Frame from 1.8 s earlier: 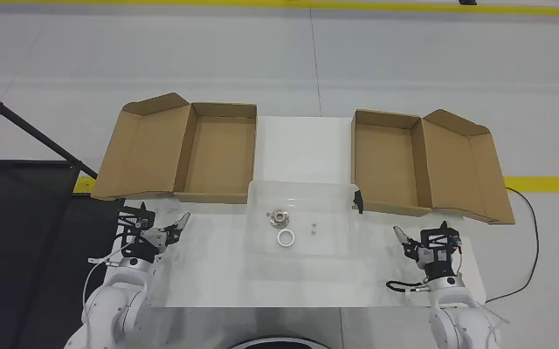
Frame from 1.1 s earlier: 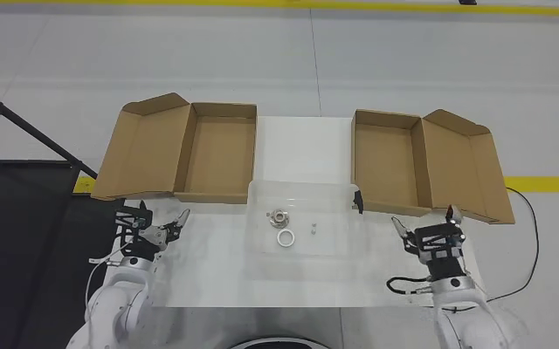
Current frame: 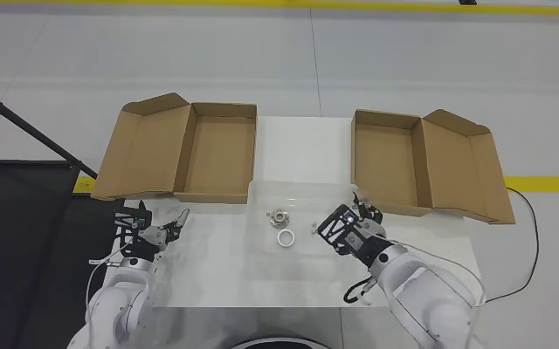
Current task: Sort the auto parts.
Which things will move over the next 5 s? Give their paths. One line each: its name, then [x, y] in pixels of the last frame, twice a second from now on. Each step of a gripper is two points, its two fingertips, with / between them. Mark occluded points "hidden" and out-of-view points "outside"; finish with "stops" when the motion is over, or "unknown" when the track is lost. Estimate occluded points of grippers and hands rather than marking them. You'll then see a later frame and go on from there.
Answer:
small silver bolt: [314, 225] hidden hidden hidden hidden hidden hidden [326, 181] [338, 167] [373, 142] hidden
right gripper: [314, 224]/[354, 192] [300, 234]/[328, 194] [304, 227]/[323, 209] [308, 227]/[321, 215] [311, 228]/[318, 221] [313, 223]/[316, 219] [315, 202]/[319, 198] [325, 183]/[329, 179] [336, 168]/[341, 165] [375, 143]/[379, 140] [389, 139]/[393, 136]

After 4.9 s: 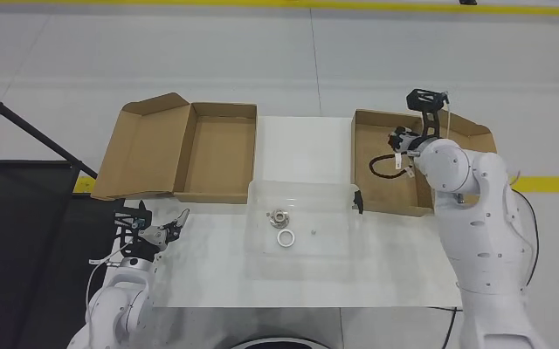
right gripper: [390, 137]/[394, 134] [387, 147]/[391, 145] [384, 158]/[389, 156] [385, 172]/[390, 169] [385, 177]/[390, 174] [377, 162]/[393, 156] [364, 138]/[390, 131] [354, 140]/[380, 131] [340, 162]/[371, 144] [321, 190]/[358, 159] [309, 219]/[338, 187]

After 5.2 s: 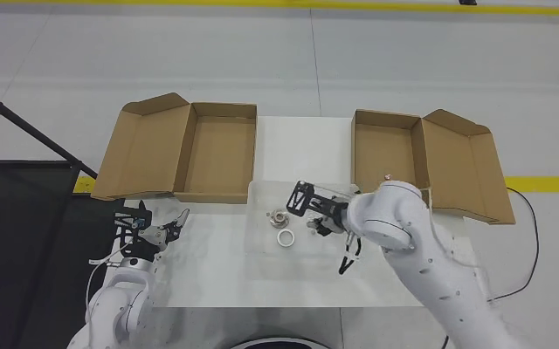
small silver bolt: [314, 232] hidden hidden hidden hidden hidden [332, 165] [353, 146] [374, 127] hidden hidden
right gripper: [307, 224]/[331, 198] [311, 234]/[321, 219] [312, 234]/[318, 226] [312, 234]/[315, 229] [318, 211]/[321, 207] [324, 189]/[327, 185] [333, 167]/[335, 164] [353, 148]/[356, 144] [374, 128]/[377, 125] [378, 148]/[382, 145] [381, 162]/[386, 159]

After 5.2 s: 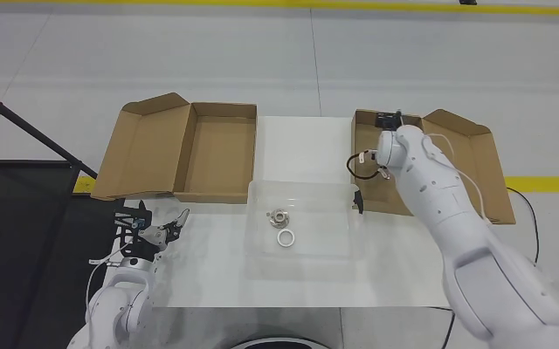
left gripper: [189, 209]/[141, 201] [189, 209]/[141, 201] [189, 209]/[141, 201] [194, 208]/[146, 191] [206, 204]/[156, 177] [227, 206]/[179, 166] [247, 213]/[206, 166] [263, 219]/[231, 174] [278, 225]/[256, 181] [287, 231]/[273, 189] [287, 235]/[275, 197]
right gripper: [382, 163]/[386, 161] [378, 163]/[390, 156] [369, 140]/[394, 132] [354, 131]/[392, 123] [350, 158]/[386, 138] [359, 207]/[382, 173] [370, 227]/[392, 190] [376, 230]/[399, 195] [382, 233]/[406, 200] [385, 236]/[411, 203] [385, 236]/[411, 203]

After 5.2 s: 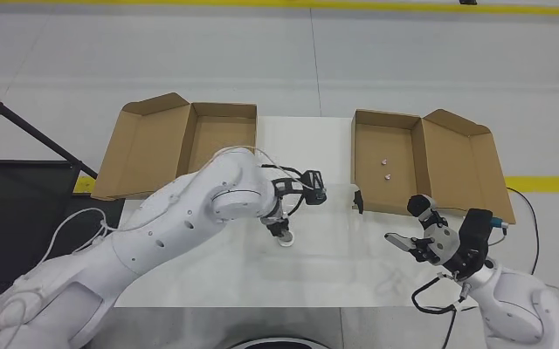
round metal flange: hidden hidden hidden hidden hidden hidden hidden [286, 200] [293, 191] [307, 153] [297, 138]
left gripper: [287, 237]/[276, 200] [286, 234]/[275, 202] [283, 227]/[277, 210] [283, 226]/[277, 211] [282, 225]/[277, 211] [282, 224]/[278, 212] [284, 216]/[280, 203] [285, 207]/[281, 195] [293, 194]/[290, 181] [307, 156]/[303, 144] [297, 141]/[293, 130]

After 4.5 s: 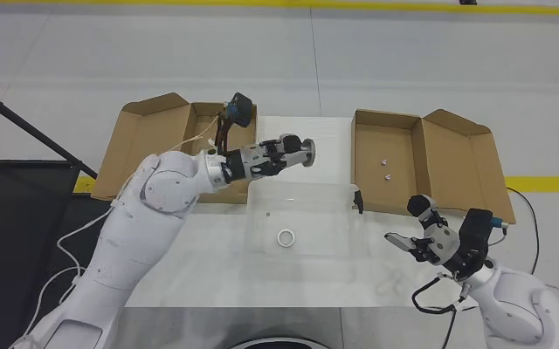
round metal flange: [307, 153] [297, 138] [260, 119] [233, 109] [224, 118] [215, 133] [211, 143] [214, 146] stops
left gripper: [307, 156]/[303, 144] [297, 141]/[293, 130] [262, 120]/[255, 112] [236, 110]/[227, 105] [228, 119]/[218, 114] [220, 133]/[209, 129] [216, 143]/[206, 139] [219, 147]/[208, 142] [223, 146]/[206, 139] [243, 159]/[222, 143] [268, 177]/[242, 149]

